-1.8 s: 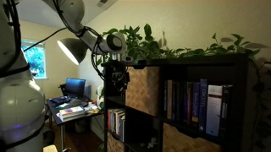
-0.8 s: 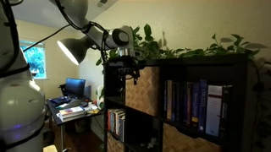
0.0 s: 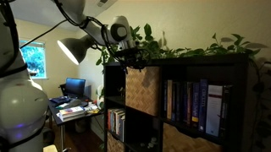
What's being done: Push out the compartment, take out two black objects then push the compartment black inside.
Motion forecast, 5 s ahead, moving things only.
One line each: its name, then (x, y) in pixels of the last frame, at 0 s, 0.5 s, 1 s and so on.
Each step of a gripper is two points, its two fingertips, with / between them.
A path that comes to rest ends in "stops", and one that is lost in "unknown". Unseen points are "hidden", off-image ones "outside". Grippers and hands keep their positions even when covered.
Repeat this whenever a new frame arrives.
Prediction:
gripper: (140, 72)/(128, 74) (140, 72)/(128, 74) (139, 69)/(127, 73) (138, 66)/(128, 71) (138, 68)/(128, 74) (138, 71)/(129, 77) (138, 71)/(128, 77) (136, 72)/(126, 76) (134, 72)/(124, 75) (131, 72)/(120, 74) (129, 70)/(118, 72)

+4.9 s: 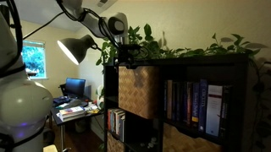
bunched black sock: hidden hidden hidden hidden hidden hidden hidden hidden (136, 63) (149, 53) (157, 52)
gripper: (130, 70)/(118, 72) (128, 67)/(116, 69) (134, 65)/(122, 68) (142, 65)/(130, 68) (144, 66)/(132, 68) (144, 68)/(133, 70) (141, 70)/(135, 71) (138, 71)/(137, 71) (138, 62)/(137, 63) (148, 49)/(147, 50) (161, 36)/(160, 37)

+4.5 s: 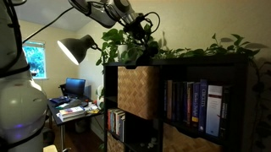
bunched black sock: (149, 52) (158, 52) (166, 52) (171, 53) stops
gripper: (149, 48)/(148, 49) (162, 36)/(161, 37) (168, 45)/(167, 46) (169, 49)/(167, 51) (168, 46)/(161, 50) (159, 45)/(148, 50) (148, 51)/(137, 55) (144, 59)/(133, 61) (143, 68)/(133, 69) (145, 73)/(135, 73) (146, 79)/(136, 79)

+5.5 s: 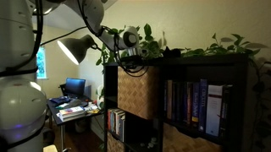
gripper: (144, 80)/(137, 80) (140, 78)/(138, 78) (138, 71)/(137, 71) (138, 63)/(137, 63) (141, 62)/(137, 63) (147, 69)/(137, 71) (149, 75)/(138, 76) (148, 79)/(137, 79) (147, 81)/(138, 81) (143, 80)/(139, 80) (140, 77)/(139, 77)

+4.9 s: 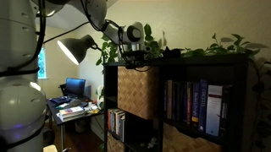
long black sock: hidden hidden (145, 62) (151, 55) (156, 49) (160, 43) (160, 50) (160, 57) stops
gripper: (140, 78)/(140, 78) (141, 69)/(140, 69) (145, 56)/(144, 56) (151, 45)/(150, 46) (158, 36)/(158, 36) (162, 27)/(162, 28) (162, 40)/(161, 40) (166, 58)/(166, 58) (162, 55)/(158, 56) (162, 48)/(153, 51) (157, 45)/(147, 49)

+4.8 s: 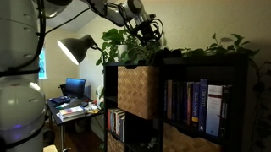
long black sock: (160, 57) (160, 57) (160, 57) (160, 57) (160, 57) (160, 57) (159, 55) (159, 51) (159, 48) (161, 45) (163, 43)
gripper: (160, 46)/(149, 50) (155, 44)/(145, 48) (155, 50)/(145, 54) (156, 55)/(145, 58) (156, 60)/(145, 62) (153, 65)/(148, 65) (150, 63)/(150, 63) (150, 51)/(149, 52) (155, 41)/(154, 41) (158, 36)/(158, 36) (159, 35)/(159, 36)

